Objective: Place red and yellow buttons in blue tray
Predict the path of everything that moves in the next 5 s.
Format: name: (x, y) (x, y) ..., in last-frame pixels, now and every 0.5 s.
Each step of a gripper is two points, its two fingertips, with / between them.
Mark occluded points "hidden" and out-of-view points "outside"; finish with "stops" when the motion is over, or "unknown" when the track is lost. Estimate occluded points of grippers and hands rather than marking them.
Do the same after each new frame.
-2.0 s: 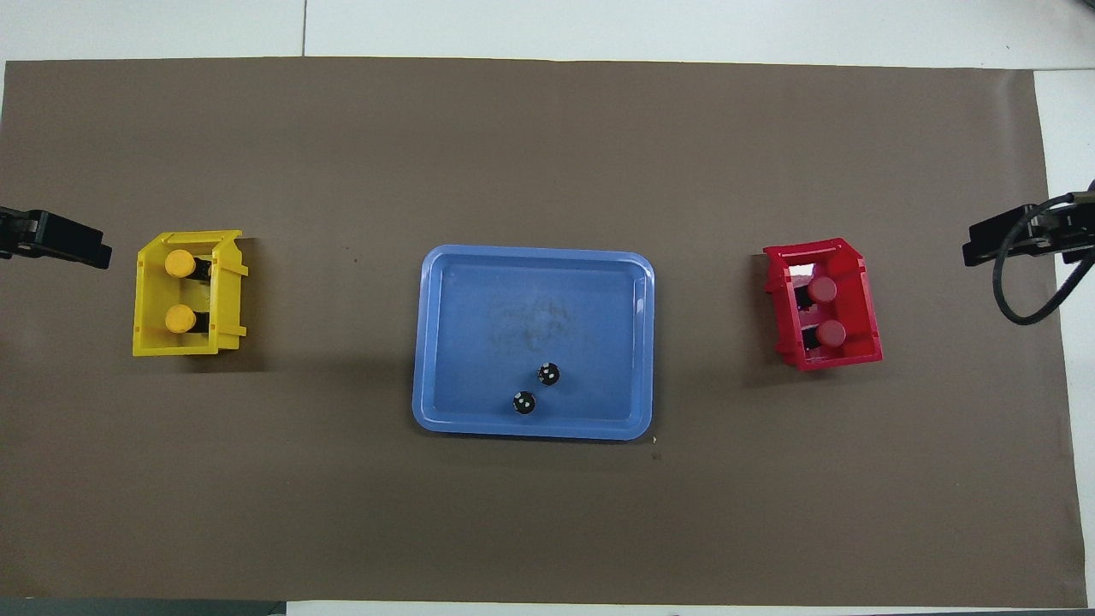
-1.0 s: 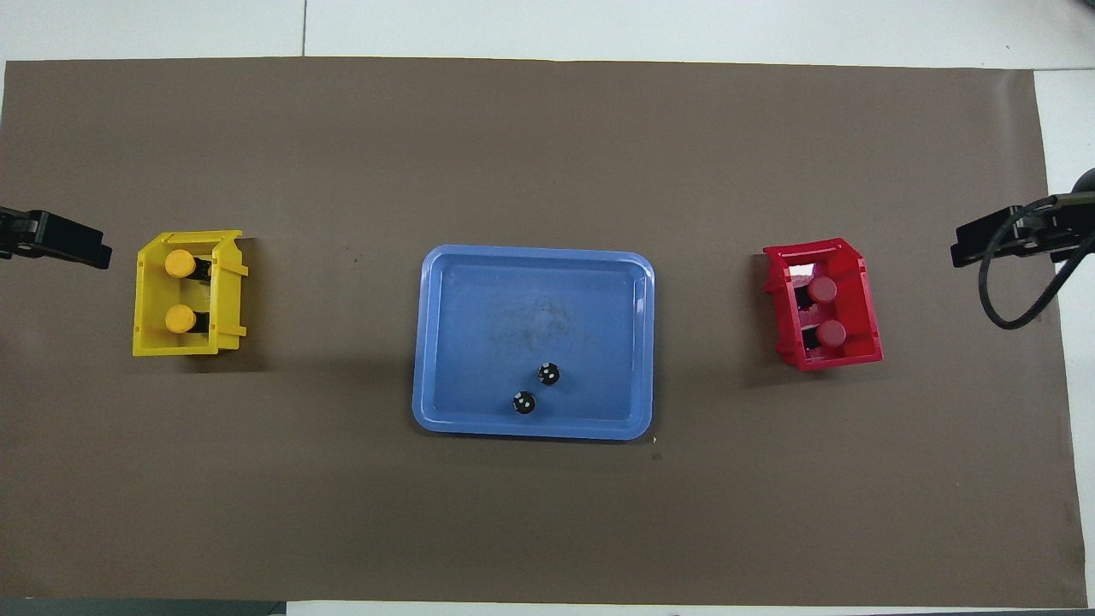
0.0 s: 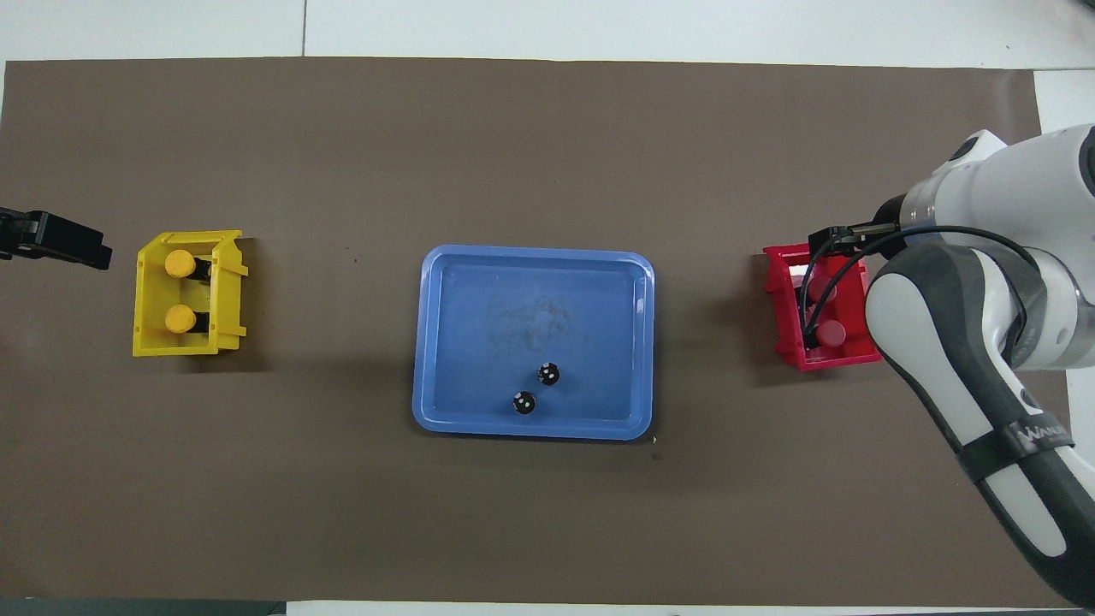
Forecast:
red push button: (818, 293) (818, 293) (818, 293) (818, 293) (818, 293) hidden hidden hidden (553, 310) stops
yellow push button: (185, 265) (185, 265) (185, 265) (185, 265) (185, 265) (185, 265) (185, 265) (185, 265) (183, 264) (136, 228) (370, 266)
robot's left gripper: (98, 257)/(7, 248) (101, 257)/(10, 248) (99, 257)/(8, 249) (97, 257)/(6, 249) (88, 253)/outside (131, 229)/(59, 225) (189, 238)/(139, 238) (195, 252)/(148, 253) (197, 262)/(166, 263) (140, 222)/(107, 222) (378, 252)/(345, 256)
robot's right gripper: (864, 246)/(813, 250) (845, 268)/(799, 271) (841, 276)/(796, 280) (838, 283)/(797, 289) (840, 280)/(814, 284) (769, 244)/(738, 249) (570, 303)/(542, 304) (565, 305)/(537, 306) (639, 271)/(576, 273) (870, 265)/(804, 274) (856, 292)/(806, 299)

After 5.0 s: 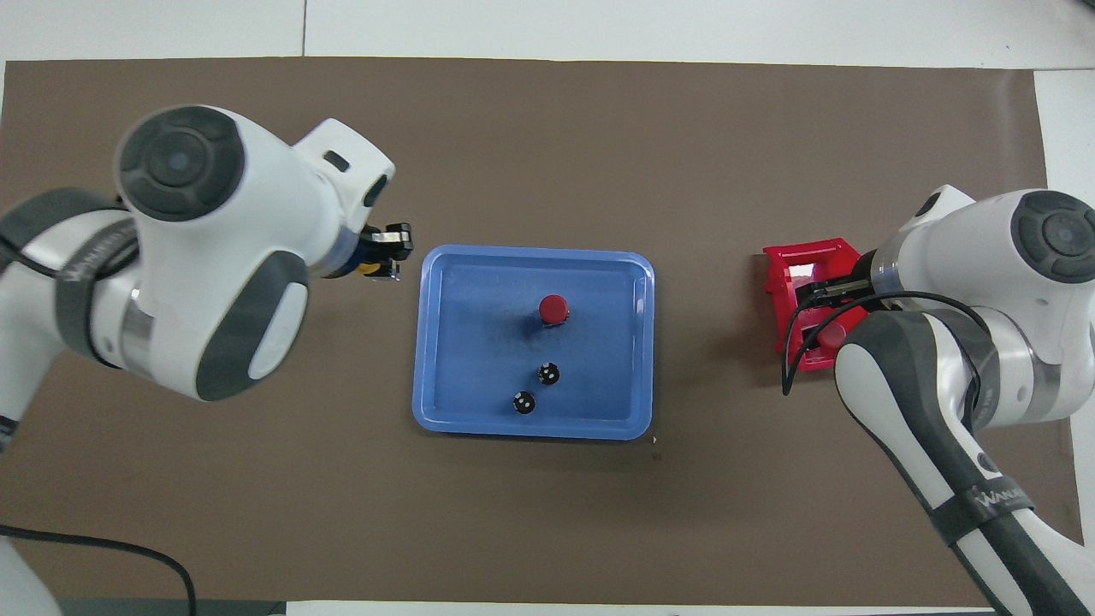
red push button: (826, 335) (826, 335) (826, 335) (826, 335) hidden hidden hidden hidden (609, 305) stops
yellow push button: (375, 267) (471, 289) hidden (486, 301) stops
yellow push button: hidden hidden (185, 318) (185, 318) hidden (185, 318) (185, 318) (185, 318) (185, 316) (225, 285) (339, 277)
robot's left gripper: (383, 253)/(350, 258) (474, 284)/(447, 289) (495, 294)/(468, 299) (502, 290)/(447, 300) (299, 236)/(225, 242) (216, 269)/(150, 270) (198, 289)/(145, 288) (196, 308)/(144, 306) (197, 316)/(160, 314) (172, 268)/(141, 266) (376, 271)/(345, 273)
robot's right gripper: (856, 292)/(806, 299) (853, 312)/(809, 318) (849, 326)/(807, 331) (845, 334)/(811, 340) (850, 298)/(820, 305) (679, 287)/(649, 289) (631, 305)/(603, 307) (628, 306)/(599, 308) (697, 277)/(629, 276) (909, 237)/(829, 227) (1072, 271)/(980, 262)

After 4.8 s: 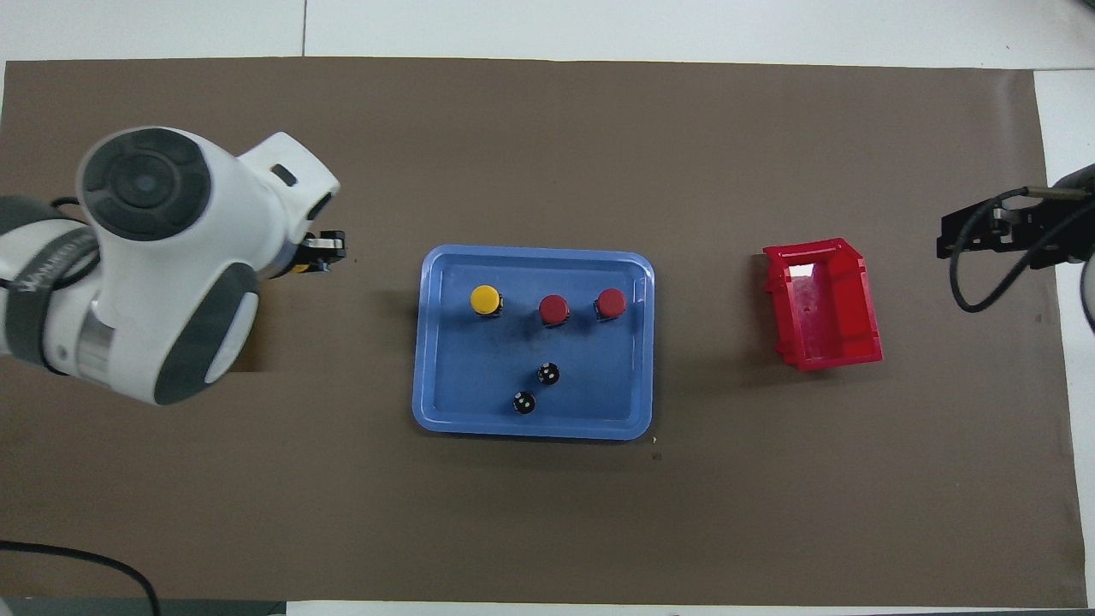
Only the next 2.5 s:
yellow push button: (306, 264) (389, 297) (453, 325) (450, 334) stops
robot's left gripper: (293, 249)/(259, 249) (422, 287)/(393, 290) (462, 316)/(435, 319) (455, 323)/(428, 326) (465, 325)/(421, 331) (408, 295)/(335, 306)
robot's right gripper: (1025, 255)/(938, 246) (1080, 271)/(984, 262) (1081, 272)/(986, 265) (1076, 273)/(982, 266) (1075, 274)/(981, 267) (1062, 273)/(969, 268)

